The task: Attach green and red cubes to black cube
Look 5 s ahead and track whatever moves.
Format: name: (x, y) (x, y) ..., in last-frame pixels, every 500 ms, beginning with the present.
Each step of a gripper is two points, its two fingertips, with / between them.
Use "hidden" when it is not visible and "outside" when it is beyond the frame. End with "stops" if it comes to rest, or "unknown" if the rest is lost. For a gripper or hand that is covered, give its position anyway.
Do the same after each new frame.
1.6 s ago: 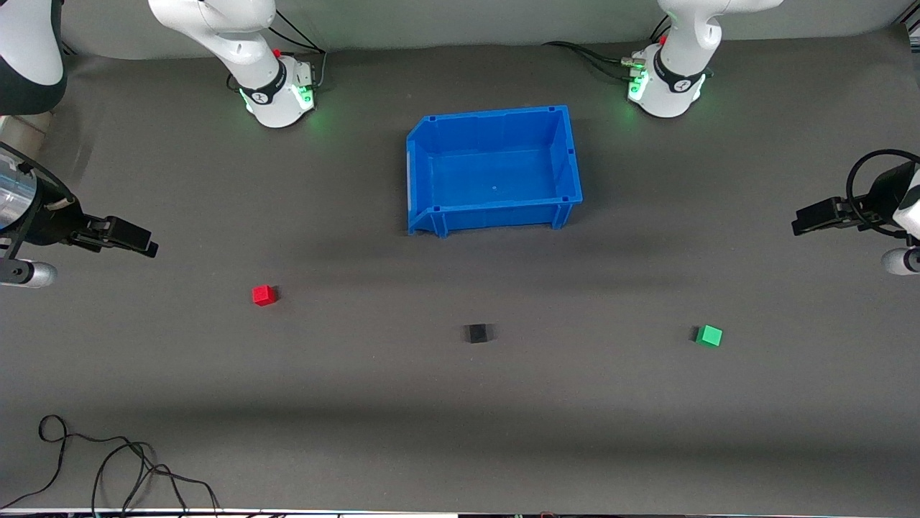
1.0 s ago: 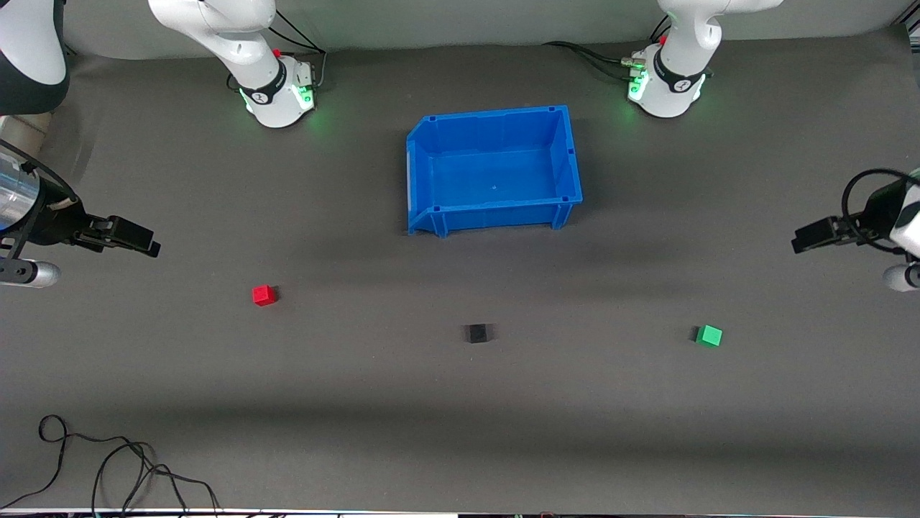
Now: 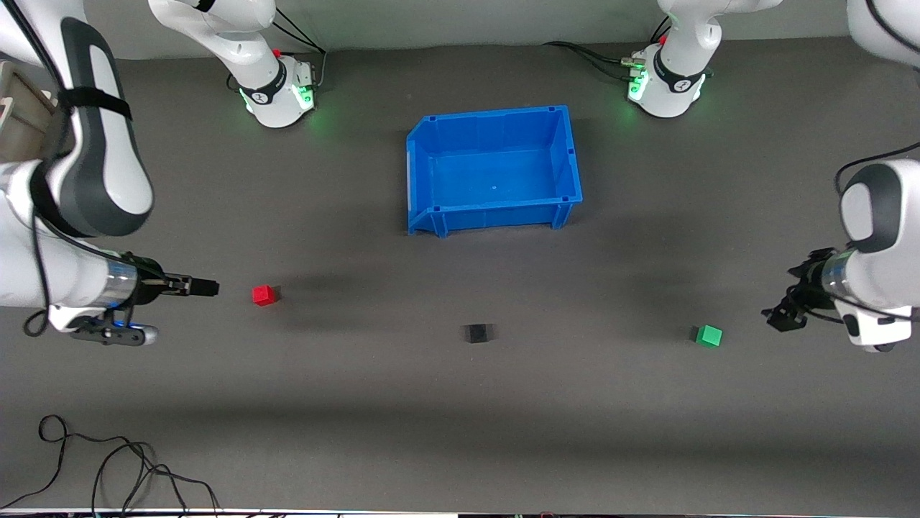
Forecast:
green cube: (709, 335) (709, 335) (709, 335) (709, 335) (709, 338) (708, 343) (695, 349) (680, 352) (652, 355) (625, 358) (582, 351)
robot's left gripper: (768, 312)/(792, 274) (740, 345)/(745, 305) (713, 352)/(718, 316) (709, 352)/(717, 318) (711, 347)/(718, 322) (715, 353)/(718, 337) (697, 358)/(698, 341) (689, 362)/(689, 344) (676, 363)/(676, 345) (643, 364)/(642, 346) (575, 361)/(573, 344)
robot's right gripper: (173, 284)/(215, 288) (209, 302)/(247, 303) (230, 306)/(267, 305) (244, 306)/(279, 302) (247, 302)/(282, 299) (248, 301)/(282, 298) (253, 306)/(284, 303) (251, 304)/(284, 301) (260, 304)/(276, 302) (260, 305)/(275, 306) (242, 310)/(256, 319)

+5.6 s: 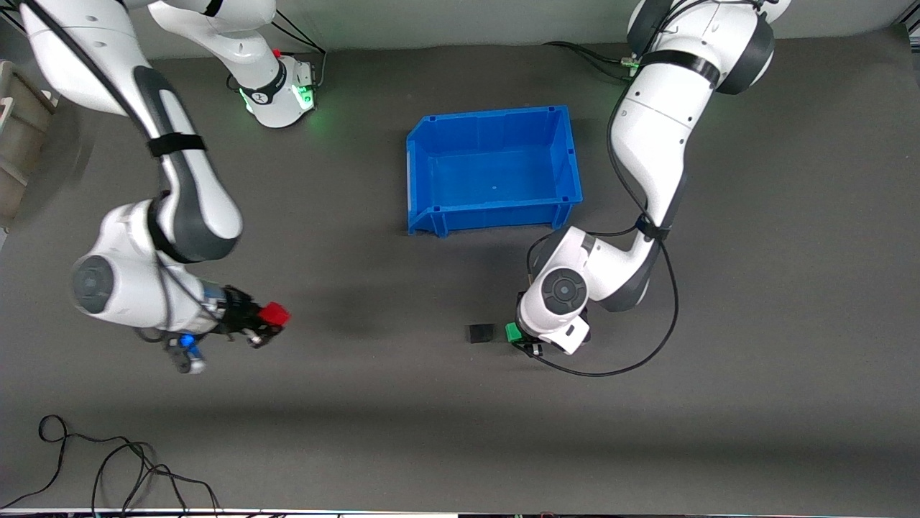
red cube: (275, 315) (367, 324) (400, 330) (426, 334) (446, 337) stops
green cube: (515, 332) (501, 335) (494, 335) (484, 333) stops
black cube: (477, 332) (480, 334) (478, 338) (468, 336) (461, 334) stops
robot's left gripper: (524, 339)/(522, 323) (511, 342)/(507, 327) (503, 342)/(500, 327) (496, 339)/(493, 324) (488, 339)/(485, 324) (488, 341)/(485, 325) (487, 355)/(483, 318) (548, 370)/(552, 328) (657, 361)/(673, 318) (717, 301)/(760, 276) (744, 261)/(800, 256)
robot's right gripper: (268, 316)/(278, 330) (363, 322)/(369, 338) (393, 326)/(396, 343) (420, 333)/(421, 350) (440, 333)/(439, 349) (440, 333)/(439, 349) (439, 322)/(438, 361) (373, 299)/(382, 345) (220, 227)/(257, 264) (117, 225)/(170, 236) (120, 239)/(173, 242)

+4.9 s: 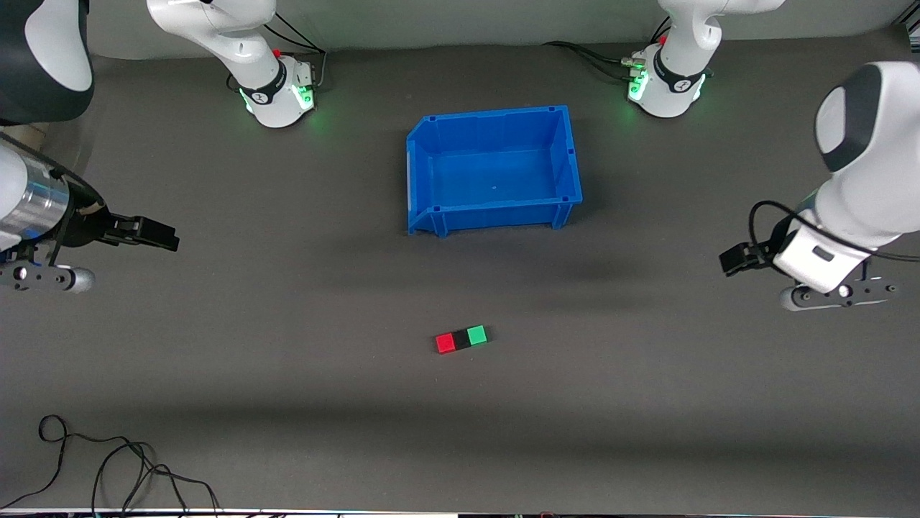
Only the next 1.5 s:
robot's left gripper: (729, 270)/(784, 264) (771, 244)/(829, 238) (770, 237)/(827, 231) (796, 239)/(852, 230)
robot's right gripper: (122, 240)/(175, 245) (130, 234)/(183, 236) (131, 228)/(183, 230) (121, 224)/(174, 226)

